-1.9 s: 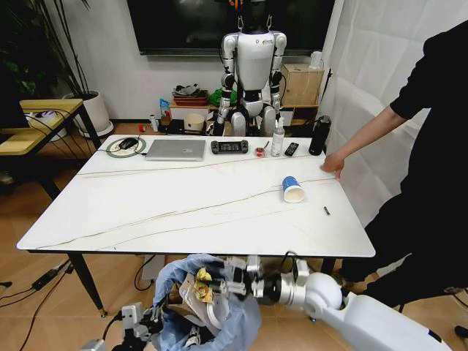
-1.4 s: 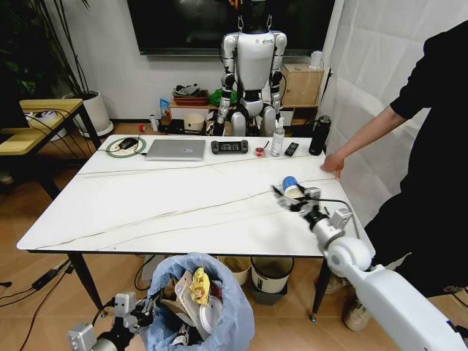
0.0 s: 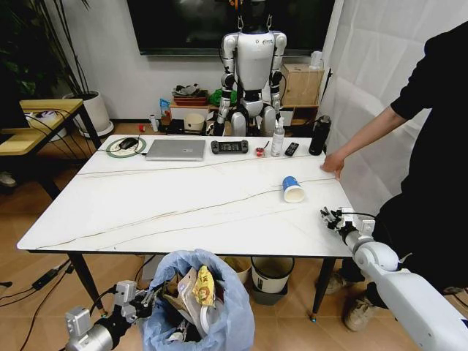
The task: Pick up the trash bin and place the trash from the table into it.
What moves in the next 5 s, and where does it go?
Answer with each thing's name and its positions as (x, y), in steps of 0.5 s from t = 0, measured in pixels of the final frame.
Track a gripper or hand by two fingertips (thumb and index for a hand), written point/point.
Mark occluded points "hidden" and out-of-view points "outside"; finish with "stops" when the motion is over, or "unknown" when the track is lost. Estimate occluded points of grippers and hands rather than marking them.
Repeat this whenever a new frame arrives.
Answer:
blue paper cup: (293, 190) (293, 190) (293, 190) (293, 190) (293, 190) (293, 190) (293, 190) (293, 190) (293, 190) (282, 183) (267, 175)
small dark battery: (327, 211) (287, 211) (247, 211) (215, 244) (206, 260) (208, 264) hidden hidden hidden hidden hidden
yellow snack wrapper: (204, 286) (204, 284) (204, 282) (205, 281) (206, 280) (207, 279) (212, 276) (208, 269) stops
human hand: (338, 180)/(321, 168) (338, 180)/(321, 168) (338, 180)/(321, 168) (339, 180)/(321, 168) (334, 168)/(322, 159) (326, 148)/(322, 145) (324, 150)/(322, 146) stops
robot's right gripper: (331, 212)/(323, 212) (329, 215)/(329, 215) (268, 198)/(268, 198) (224, 259)/(224, 259) (208, 260)/(208, 261) (211, 263)/(210, 266) (221, 218)/(213, 234) (290, 186)/(270, 196) (322, 189)/(301, 196) (314, 187)/(300, 191) (304, 188)/(301, 188)

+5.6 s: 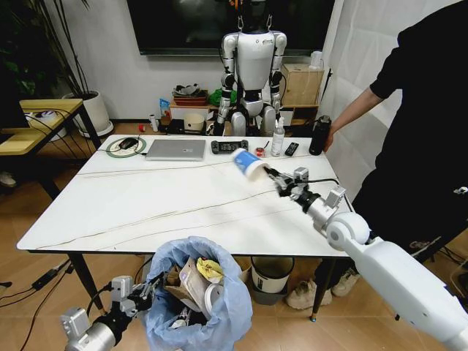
trash bin with blue liner: (197, 295) (197, 296) (196, 297) (193, 297) (191, 301) (188, 307) (184, 311) (183, 310) (182, 311) (181, 314) (179, 314)
blue paper cup: (250, 165) (203, 219) (177, 255) (183, 262) (185, 271) (186, 281) (183, 288) (181, 287) (180, 288) (176, 293) (173, 294)
yellow snack wrapper: (210, 269) (210, 270) (210, 270) (208, 272) (206, 277) (205, 286) (201, 291) (199, 291) (198, 292) (194, 296) (191, 296)
robot's left gripper: (162, 273)/(162, 273) (163, 274)/(164, 274) (163, 273)/(163, 273) (159, 273)/(159, 273) (158, 282)/(158, 282) (158, 288)/(158, 288) (152, 295)/(152, 295) (150, 293)/(150, 293) (149, 295)/(149, 295) (148, 303)/(148, 303) (144, 306)/(144, 306)
robot's right gripper: (270, 170)/(270, 170) (207, 229)/(207, 229) (201, 243)/(200, 245) (216, 230)/(210, 249) (273, 198)/(259, 214) (364, 221)/(341, 227) (382, 251)/(356, 251) stops

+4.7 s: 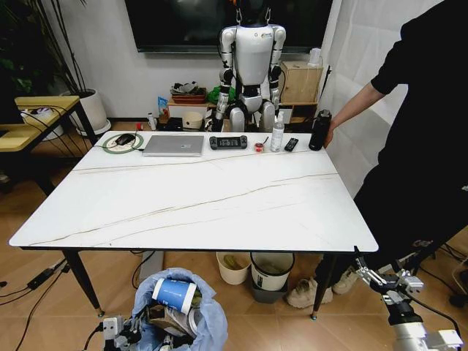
trash bin with blue liner: (180, 315) (179, 314) (175, 317) (173, 319) (174, 317) (169, 314) stops
blue paper cup: (175, 295) (172, 293) (168, 297) (167, 301) (167, 300) (163, 295) stops
yellow snack wrapper: (192, 298) (190, 295) (186, 299) (184, 302) (184, 301) (180, 296) stops
human hand: (325, 148)/(323, 143) (326, 145)/(324, 140) (327, 141)/(325, 136) (329, 137)/(327, 132) (331, 133)/(329, 128) (332, 129)/(330, 124) (333, 125)/(332, 120) (335, 121)/(333, 116) (336, 117)/(334, 112) (338, 113)/(336, 108) (339, 109)/(337, 103)
robot's left gripper: (145, 306)/(145, 306) (144, 305)/(144, 305) (139, 312)/(139, 312) (138, 315)/(139, 315) (139, 316)/(140, 316) (136, 310)/(136, 310) (134, 307)/(134, 307) (134, 305)/(134, 305) (134, 305)/(134, 305) (135, 308)/(135, 308) (137, 308)/(137, 308)

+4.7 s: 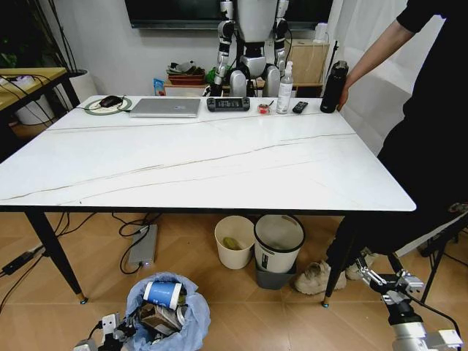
blue paper cup: (163, 294) (163, 293) (163, 293) (163, 292) (162, 291) (161, 290) (161, 288) (160, 285) (163, 285) stops
human hand: (339, 111)/(336, 106) (340, 107)/(338, 102) (342, 103)/(340, 97) (343, 98)/(341, 93) (345, 93)/(343, 88) (346, 89)/(344, 84) stops
robot's left gripper: (136, 309)/(136, 309) (136, 308)/(136, 308) (136, 309)/(136, 309) (136, 309)/(136, 309) (135, 307)/(136, 307) (135, 305)/(135, 305) (134, 301)/(134, 301) (135, 300)/(135, 300) (132, 300)/(140, 297) (119, 300)/(141, 295) (121, 258)/(150, 262)

